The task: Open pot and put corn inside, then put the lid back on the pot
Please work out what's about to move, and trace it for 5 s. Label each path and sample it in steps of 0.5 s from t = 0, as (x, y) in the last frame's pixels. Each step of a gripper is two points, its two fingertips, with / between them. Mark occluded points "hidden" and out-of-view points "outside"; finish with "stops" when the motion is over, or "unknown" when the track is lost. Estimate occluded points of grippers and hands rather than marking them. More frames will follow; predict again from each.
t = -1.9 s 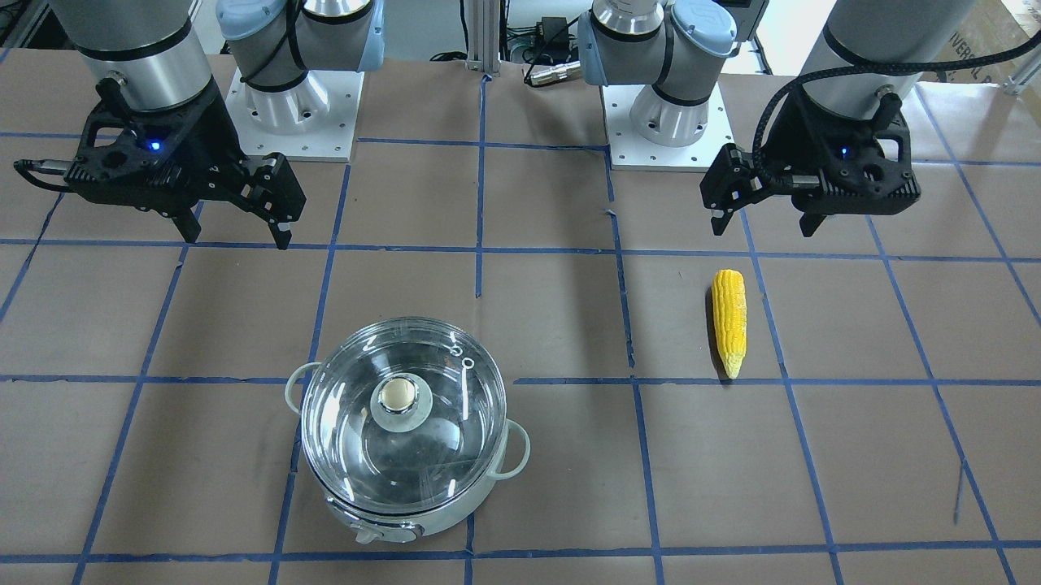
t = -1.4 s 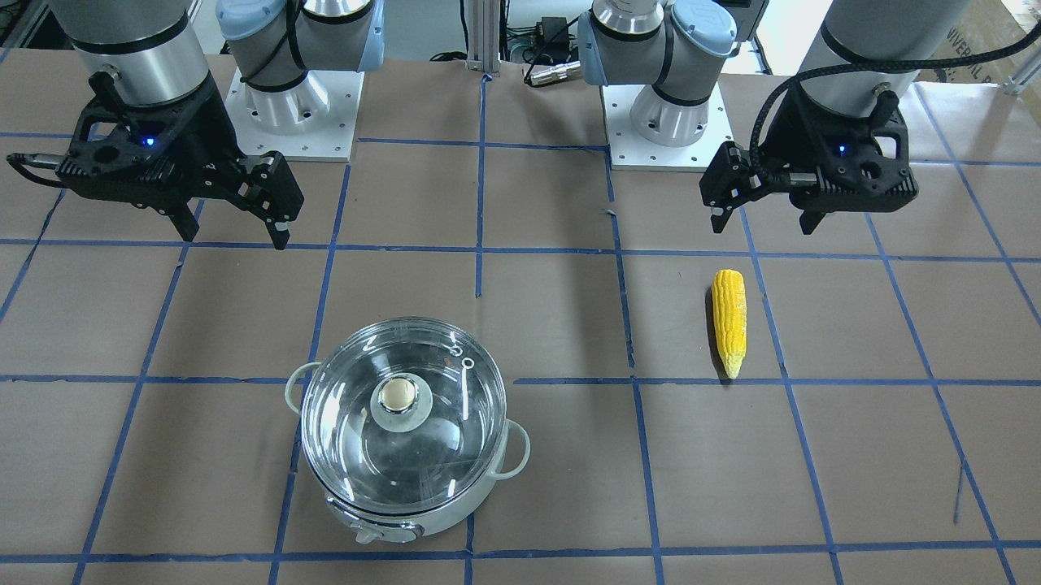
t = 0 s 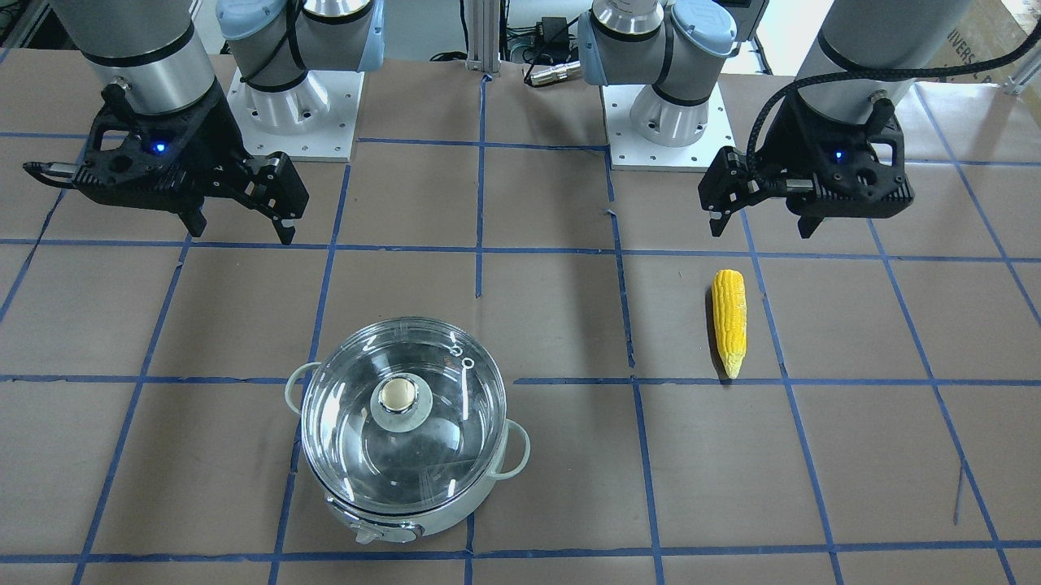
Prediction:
glass pot lid: (403, 413) (403, 413) (403, 413) (403, 413) (403, 413) (403, 413) (400, 404) (393, 388) (375, 357) (349, 316) (324, 275)
robot's left gripper: (799, 233)/(718, 232) (799, 233)/(718, 232) (799, 233)/(718, 232) (799, 233)/(717, 233) (799, 233)/(717, 232) (799, 232)/(718, 232) (799, 232)/(718, 232) (799, 232)/(718, 232) (798, 232)/(717, 231) (770, 250)/(696, 244) (777, 279)/(713, 268)
robot's right gripper: (285, 244)/(201, 236) (329, 263)/(245, 261) (409, 326)/(325, 332) (441, 379)/(360, 387) (446, 412)/(368, 420) (443, 415)/(370, 422) (429, 417)/(381, 421) (416, 396)/(373, 400) (389, 343)/(340, 346) (350, 285)/(298, 287) (341, 263)/(289, 264)

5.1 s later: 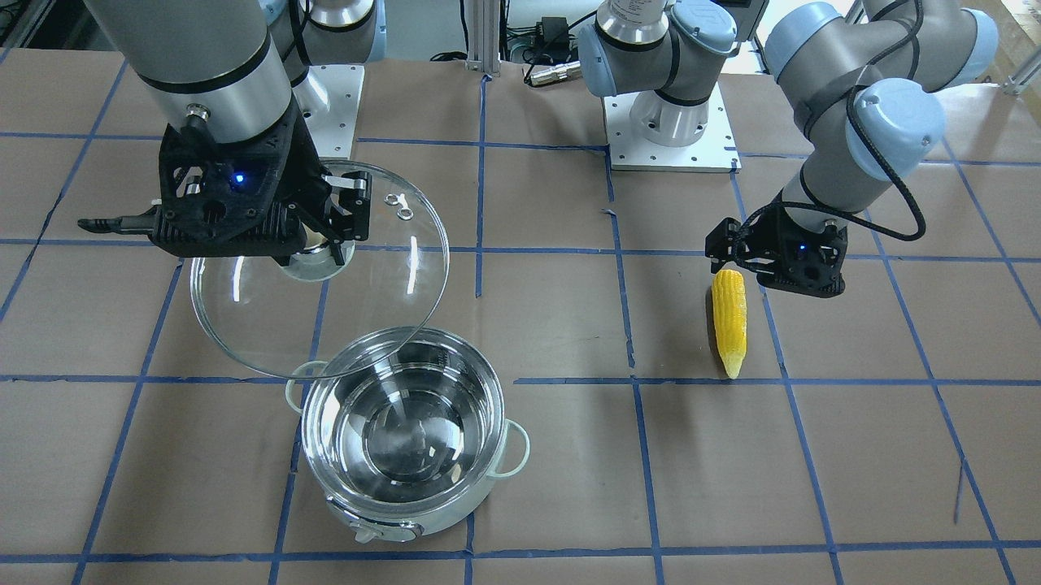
glass pot lid: (320, 270) (308, 261) (295, 253) (286, 247) (283, 247) (281, 247) (281, 247) (281, 247) (272, 247) (260, 247) (257, 247)
yellow corn cob: (730, 322) (730, 322) (730, 322) (732, 323) (738, 326) (724, 334) (672, 349) (621, 364) (540, 396) (456, 428) (427, 424)
robot's left gripper: (777, 281)/(714, 271) (758, 310)/(703, 300) (758, 328)/(704, 319) (757, 322)/(705, 315) (743, 324)/(718, 320) (742, 332)/(725, 331) (709, 343)/(691, 342) (621, 358)/(602, 359) (505, 400)/(483, 401) (463, 413)/(442, 414) (434, 409)/(414, 409)
robot's right gripper: (340, 260)/(287, 262) (315, 247)/(264, 248) (302, 240)/(253, 241) (298, 241)/(248, 241) (298, 241)/(248, 241) (297, 241)/(248, 241) (297, 241)/(248, 241) (297, 240)/(247, 241) (288, 242)/(238, 241) (273, 242)/(223, 241) (272, 241)/(222, 240)

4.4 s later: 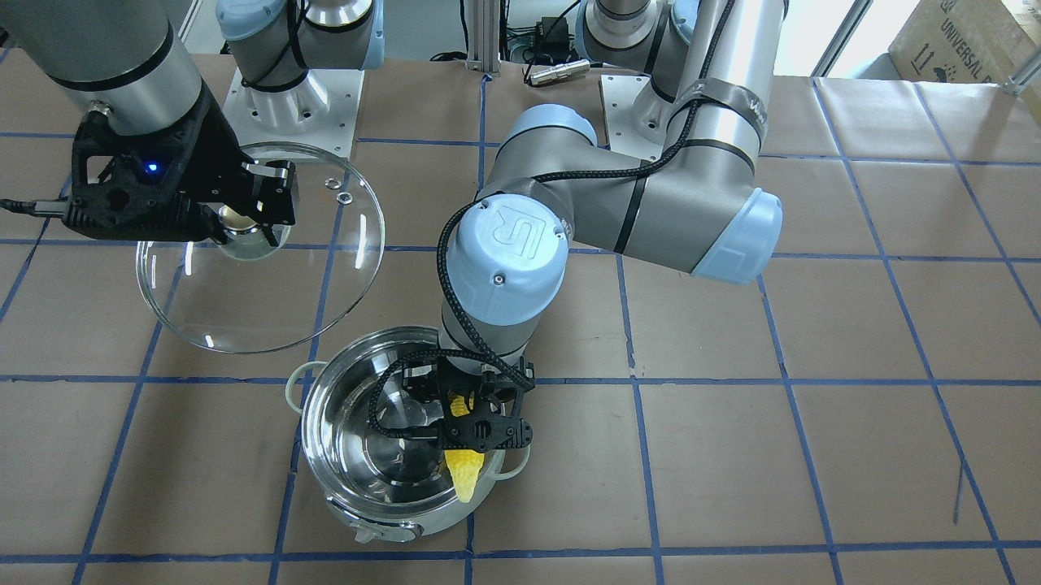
glass pot lid: (260, 247) (257, 247) (257, 247) (255, 247) (246, 245) (283, 268) (326, 293) (357, 333) (383, 378) (392, 394) (397, 401)
yellow corn cob: (464, 429) (431, 425) (423, 426) (415, 428) (396, 429) stops
robot's left gripper: (471, 412)/(450, 412) (437, 410)/(417, 410) (431, 410)/(411, 410) (441, 412)/(401, 412) (458, 412)/(385, 412) (492, 412)/(416, 415) (616, 381)/(536, 379) (741, 285)/(663, 280) (789, 223)/(709, 221) (800, 216)/(718, 217) (795, 214)/(713, 215)
robot's right gripper: (274, 242)/(224, 241) (272, 241)/(222, 240) (272, 241)/(223, 240) (270, 241)/(220, 240) (259, 239)/(209, 237) (277, 240)/(227, 239) (342, 281)/(293, 283) (392, 352)/(345, 356) (409, 394)/(365, 399) (414, 408)/(372, 413) (417, 410)/(375, 415)

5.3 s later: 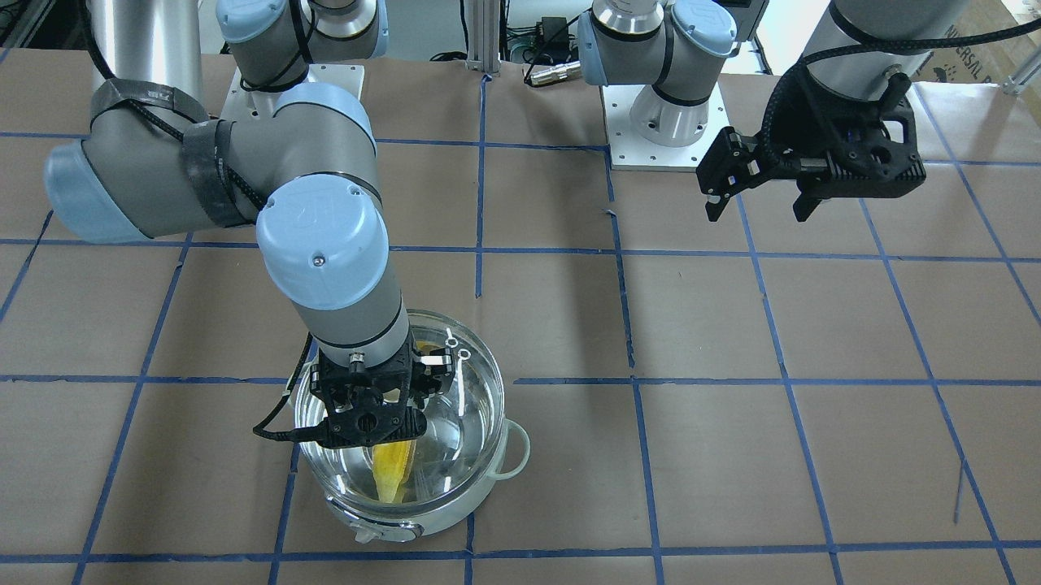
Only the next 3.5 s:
robot's right gripper: (420, 409)/(378, 415) (421, 411)/(379, 416) (421, 411)/(379, 416) (429, 417)/(373, 423) (422, 401)/(335, 411) (329, 308)/(235, 314) (270, 252)/(181, 254) (270, 249)/(182, 249)

